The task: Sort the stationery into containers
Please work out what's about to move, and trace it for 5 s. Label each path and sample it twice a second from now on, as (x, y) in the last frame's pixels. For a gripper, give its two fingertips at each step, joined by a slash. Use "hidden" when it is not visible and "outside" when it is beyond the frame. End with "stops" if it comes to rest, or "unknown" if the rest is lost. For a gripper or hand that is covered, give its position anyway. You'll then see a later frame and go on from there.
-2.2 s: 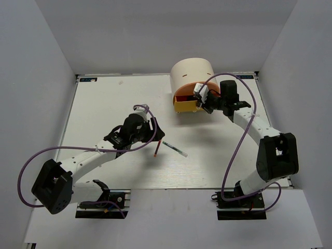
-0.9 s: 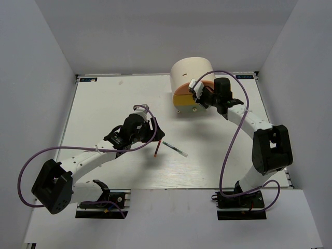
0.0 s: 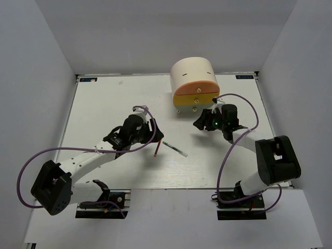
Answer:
robot's left gripper: (152, 136)/(163, 135) (150, 138)/(161, 137) (151, 136)/(163, 135) (151, 137)/(162, 136) (152, 136)/(164, 134) (153, 136)/(164, 135) (153, 136)/(165, 135) (155, 136)/(166, 135) (155, 139)/(166, 139) (156, 138)/(162, 138) (159, 137)/(161, 137)
robot's right gripper: (194, 123)/(202, 123) (191, 113)/(197, 117) (193, 107)/(197, 111) (194, 110)/(198, 114) (196, 107)/(199, 111) (195, 106)/(198, 108) (196, 107)/(198, 109) (198, 118)/(200, 120) (195, 117)/(202, 123) (200, 125)/(207, 130) (202, 125)/(209, 127)

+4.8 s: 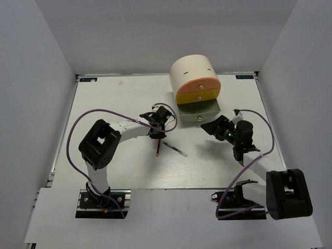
red pen: (159, 144) (159, 147) (179, 121) (190, 107) (194, 106) (196, 107) hidden hidden (196, 107) (196, 107) hidden
green pen: (175, 149) (175, 149) (175, 149) (175, 149) (175, 149) (175, 149) (175, 149) (175, 149) (175, 149) (176, 147) (185, 112)
robot's left gripper: (159, 137)/(161, 137) (163, 135)/(164, 135) (193, 99)/(194, 100) (199, 101)/(199, 101) (200, 99)/(202, 103) (199, 87)/(207, 96) (149, 121)/(164, 122) (132, 141)/(145, 135) stops
robot's right gripper: (202, 125)/(208, 129) (202, 127)/(212, 126) (210, 124)/(210, 124) (212, 122)/(212, 122) (211, 123)/(213, 122) (203, 136)/(205, 132) (186, 148)/(186, 140) (171, 150)/(173, 141) (173, 150)/(176, 143) (175, 148)/(175, 148) (184, 112)/(184, 112)

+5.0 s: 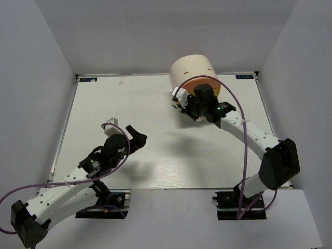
green pen: (185, 113) (195, 107) (194, 112) hidden hidden hidden hidden hidden hidden hidden hidden
robot's right gripper: (185, 112)/(185, 112) (197, 106)/(197, 106) (195, 109)/(195, 103) (197, 114)/(197, 114) (198, 116)/(198, 116) (197, 115)/(197, 115) (198, 112)/(198, 112) (197, 107)/(197, 107) (196, 105)/(196, 105) (195, 105)/(195, 105) (197, 118)/(200, 111)

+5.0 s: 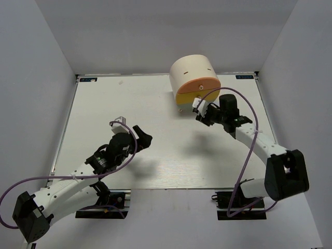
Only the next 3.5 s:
robot's left gripper: (137, 142)/(151, 136) (140, 141)/(154, 137) (141, 140)/(154, 137) (141, 140)/(154, 136) (141, 140)/(154, 137) (141, 141)/(155, 137) (142, 140)/(156, 137) (150, 133)/(165, 133)
robot's right gripper: (197, 118)/(200, 111) (219, 103)/(219, 103) (231, 88)/(231, 88) (223, 87)/(223, 87) (219, 86)/(219, 86) (215, 88)/(215, 88) (217, 108)/(229, 102) (216, 112)/(229, 106)

